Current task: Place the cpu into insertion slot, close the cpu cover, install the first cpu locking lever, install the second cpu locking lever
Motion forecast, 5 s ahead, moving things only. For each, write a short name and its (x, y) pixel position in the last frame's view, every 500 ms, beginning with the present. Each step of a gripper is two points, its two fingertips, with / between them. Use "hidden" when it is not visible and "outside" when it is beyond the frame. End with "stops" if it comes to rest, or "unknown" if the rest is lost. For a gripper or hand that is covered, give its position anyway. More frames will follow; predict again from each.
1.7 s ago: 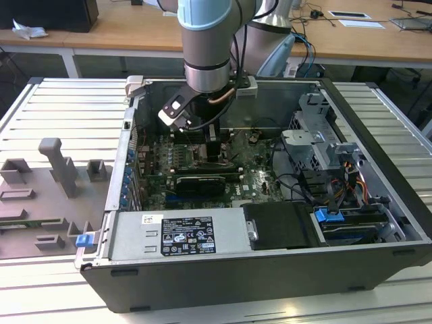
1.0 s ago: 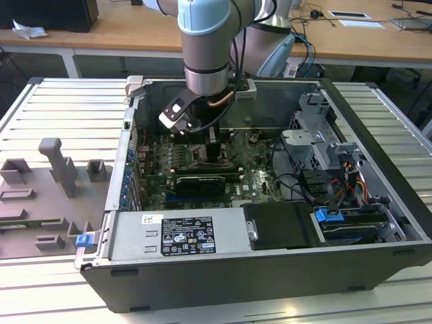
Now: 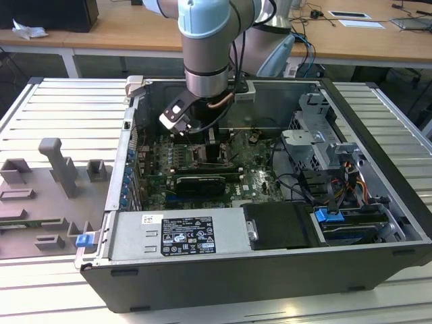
gripper: (212, 164)/(210, 150) (213, 164)/(211, 150) (213, 165)/(211, 151) (213, 165)/(211, 150) (213, 160)/(212, 149) (214, 154)/(213, 153) stops

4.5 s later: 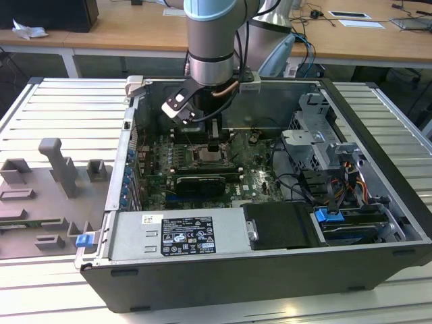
gripper: (214, 152)/(214, 152) (214, 152)/(214, 152) (214, 152)/(214, 151) (214, 150)/(214, 150) (216, 150)/(216, 150) (217, 139)/(217, 139) (218, 138)/(218, 138) (222, 138)/(222, 138) (223, 136)/(223, 136) (227, 136)/(227, 136) (231, 136)/(231, 135)

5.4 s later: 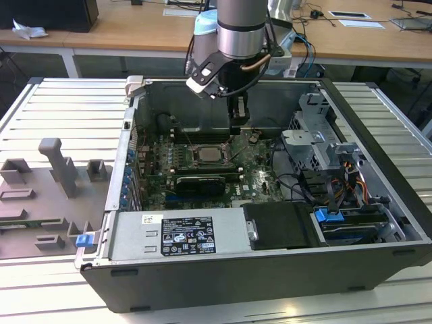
gripper: (235, 136)/(235, 135) (239, 136)/(239, 135) (244, 135)/(244, 135) (250, 136)/(250, 136) (252, 136)/(252, 136) (254, 136)/(254, 136) (253, 140)/(253, 140) (250, 141)/(250, 141) stops

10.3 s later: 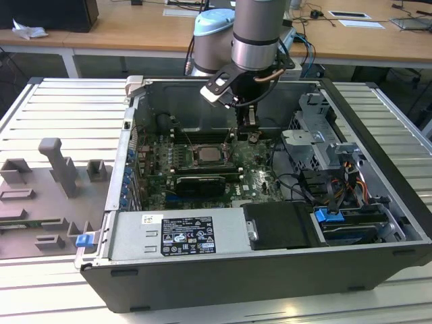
metal CPU socket cover: (229, 143) (229, 143) (228, 143) (228, 143) (228, 143) (227, 143) (227, 143) (227, 143) (220, 145) (214, 149) (211, 155)
gripper: (242, 141)/(242, 141) (241, 141)/(241, 141) (240, 141)/(240, 141) (240, 141)/(240, 141) (239, 141)/(239, 141) (238, 141)/(238, 141) (238, 141)/(237, 141) (237, 141)/(237, 141) (235, 141)/(235, 141) (233, 142)/(233, 141) (228, 143)/(228, 143)

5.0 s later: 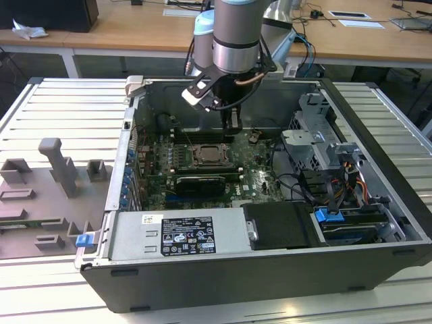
gripper: (228, 143)/(228, 143) (220, 145)/(220, 145) (213, 145)/(213, 145) stops

